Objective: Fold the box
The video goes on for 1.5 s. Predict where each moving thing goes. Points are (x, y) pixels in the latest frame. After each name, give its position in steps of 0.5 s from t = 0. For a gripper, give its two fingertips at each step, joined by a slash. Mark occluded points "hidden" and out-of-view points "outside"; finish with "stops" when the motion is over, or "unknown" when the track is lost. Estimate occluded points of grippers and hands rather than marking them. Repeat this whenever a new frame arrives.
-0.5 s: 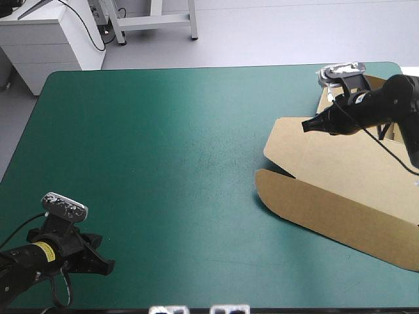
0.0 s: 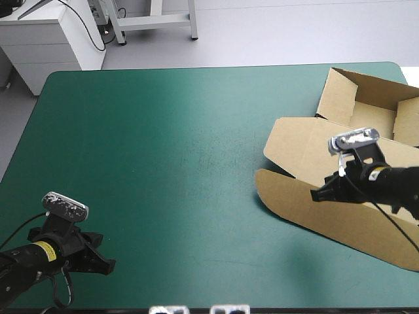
left gripper: (99, 234)/(102, 237) (106, 247)/(109, 250) (107, 254)/(110, 257) (106, 258)/(109, 260)
right gripper: (325, 180)/(328, 177) (325, 232)/(329, 229) (328, 244)/(331, 242) (329, 247)/(332, 244)

